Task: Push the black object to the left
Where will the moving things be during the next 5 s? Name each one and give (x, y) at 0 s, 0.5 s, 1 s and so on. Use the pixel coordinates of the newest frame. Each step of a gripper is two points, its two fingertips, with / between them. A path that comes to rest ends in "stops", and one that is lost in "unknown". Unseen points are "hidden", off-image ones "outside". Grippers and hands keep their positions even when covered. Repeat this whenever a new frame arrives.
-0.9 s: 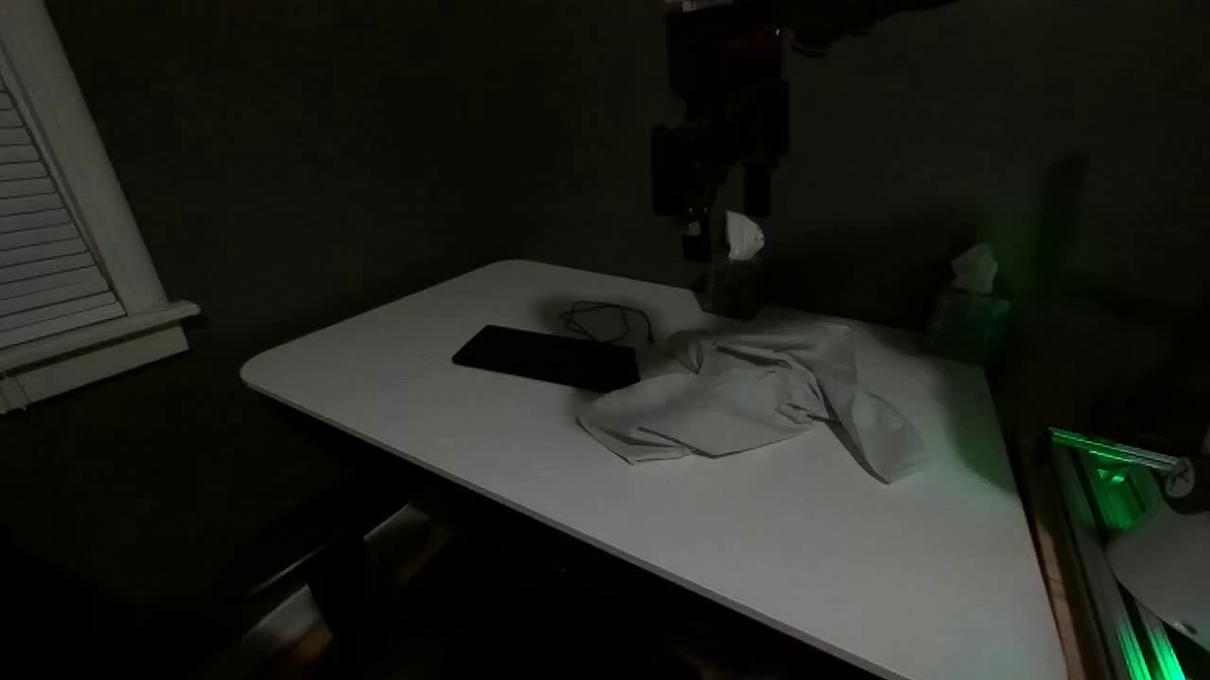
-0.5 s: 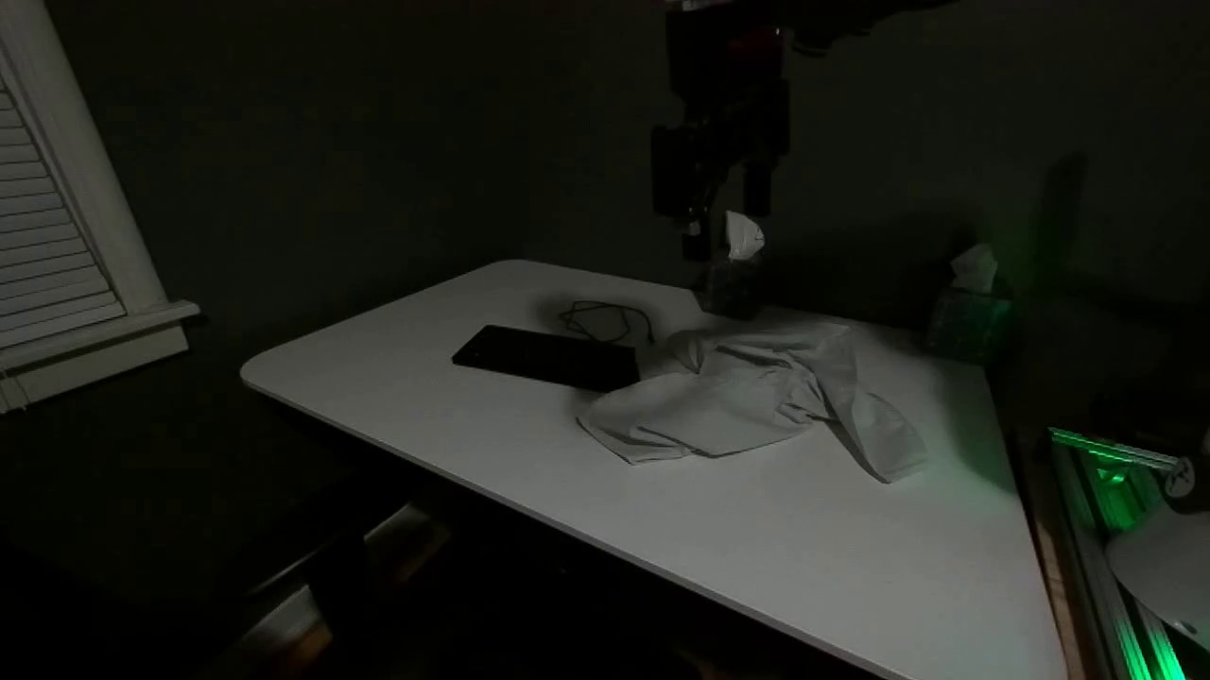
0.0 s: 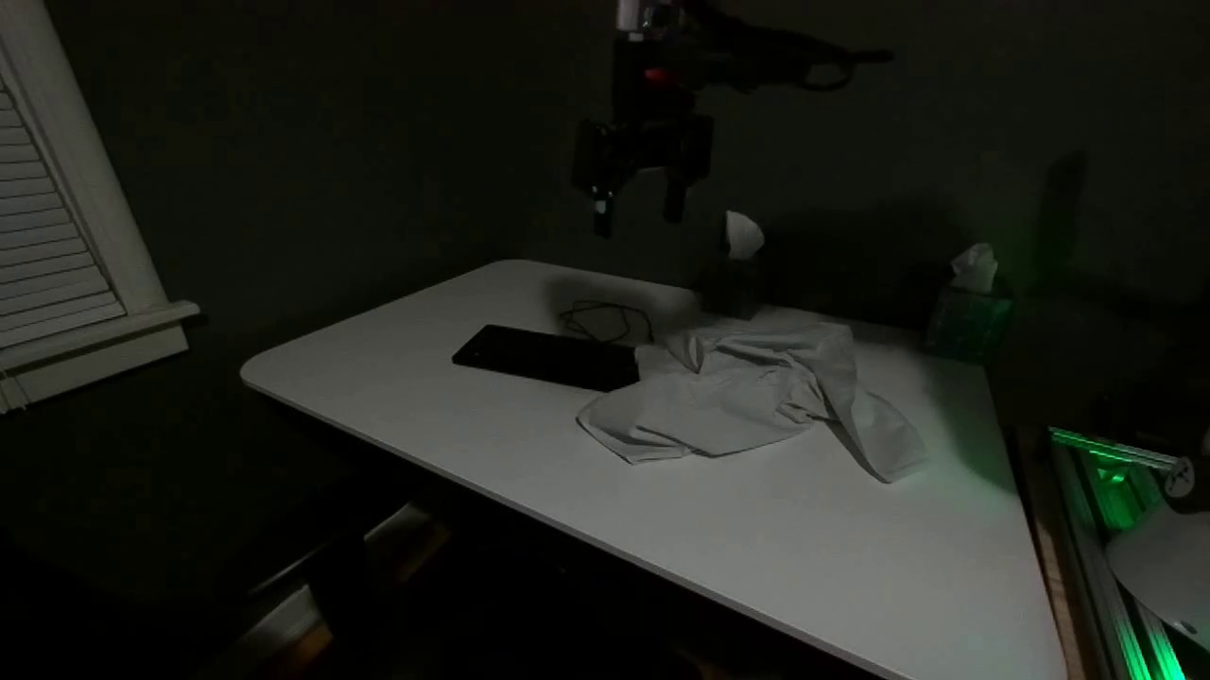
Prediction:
black keyboard: (550, 357) (550, 357) (550, 357) (550, 357) (550, 357) (550, 357) (550, 357) (550, 357) (549, 362) (547, 372) (545, 381)
gripper: (671, 220)/(608, 236) (651, 244)/(594, 245) (645, 262)/(592, 255) (639, 271)/(588, 262) (641, 280)/(591, 271) (633, 319)/(586, 311) (623, 332)/(579, 324) (622, 342)/(580, 334) (628, 349)/(585, 344) (625, 356)/(582, 352) (623, 365)/(579, 361)

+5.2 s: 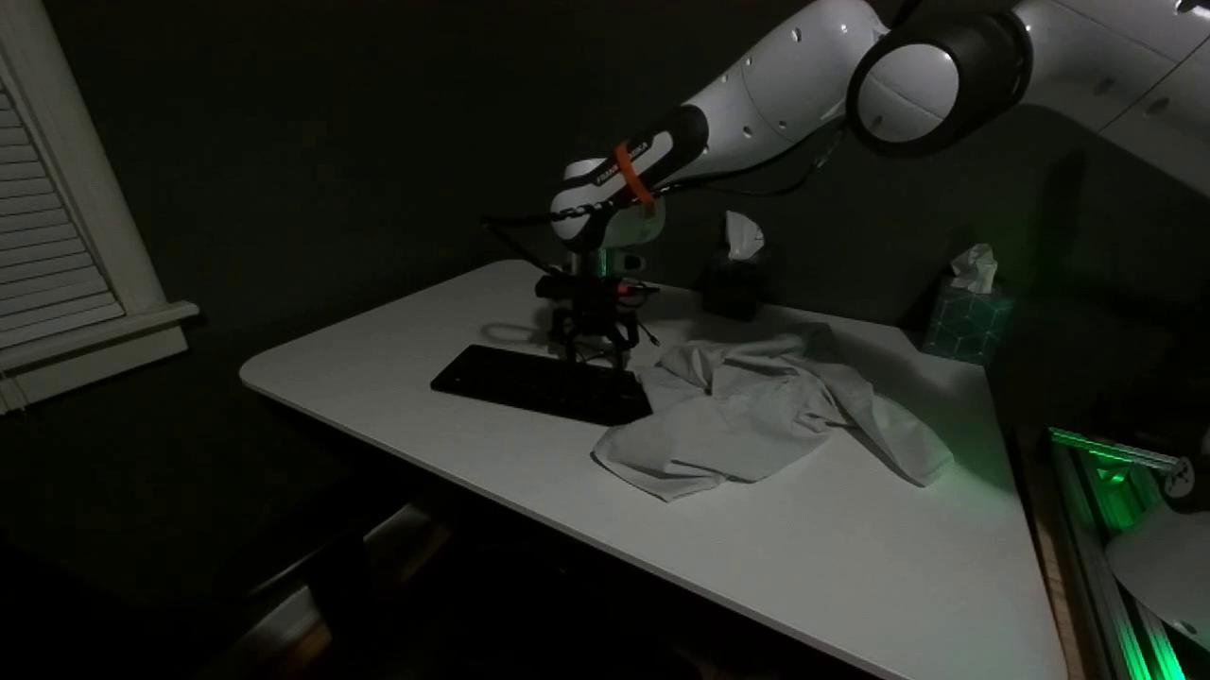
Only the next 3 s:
black keyboard: (544, 385) (541, 400) (537, 414) (530, 423) stops
gripper: (622, 369)/(577, 366) (621, 385)/(574, 383) (620, 403)/(571, 402) (615, 416)/(565, 414) (570, 372)/(520, 360) (597, 297)/(542, 292) (686, 248)/(629, 256)

